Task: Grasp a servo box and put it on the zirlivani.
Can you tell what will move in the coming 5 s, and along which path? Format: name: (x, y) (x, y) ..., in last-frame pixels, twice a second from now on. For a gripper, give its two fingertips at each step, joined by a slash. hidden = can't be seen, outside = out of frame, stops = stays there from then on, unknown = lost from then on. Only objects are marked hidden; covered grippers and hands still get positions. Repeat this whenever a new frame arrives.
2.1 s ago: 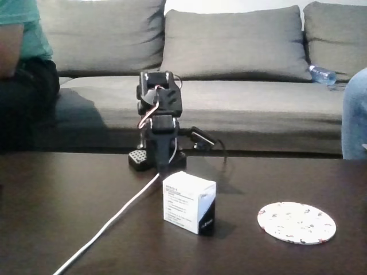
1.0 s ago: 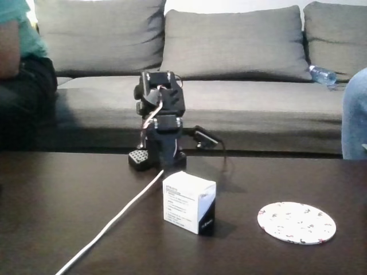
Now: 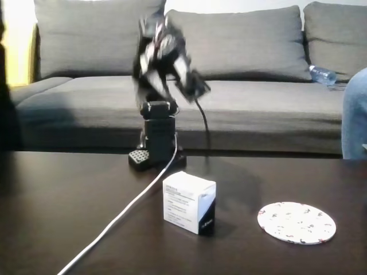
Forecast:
white and black servo box: (189, 203) (189, 203) (189, 203) (189, 203) (189, 203) (189, 203) (190, 200) (192, 196) (193, 193) (217, 182) (247, 170)
gripper: (172, 104)/(185, 95) (165, 156)/(194, 155) (182, 166)/(200, 159) (195, 168)/(215, 157) (177, 175)/(202, 163) (178, 199)/(203, 184) (183, 210)/(206, 194) (187, 210)/(200, 200) (187, 208)/(200, 200) (219, 172)/(235, 168) (252, 157)/(271, 156)

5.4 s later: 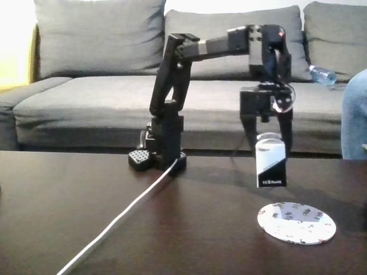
white and black servo box: (271, 160) (276, 173) (291, 178) (295, 186) (287, 197) (286, 200) (287, 201) stops
gripper: (261, 161)/(281, 162) (272, 171)/(292, 172) (289, 179)/(309, 181) (284, 184)/(304, 186) (275, 198)/(296, 204) (273, 199)/(301, 206) (273, 197)/(311, 205) (272, 192)/(310, 199) (266, 165)/(304, 169) (258, 133)/(259, 133) (205, 131)/(205, 130)

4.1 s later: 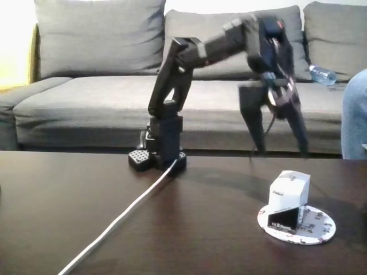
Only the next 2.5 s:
gripper: (265, 159)/(301, 160) (252, 125)/(252, 125) (188, 137)/(188, 137) (162, 170)/(162, 170) (168, 171)/(168, 171) (168, 171)/(168, 171)

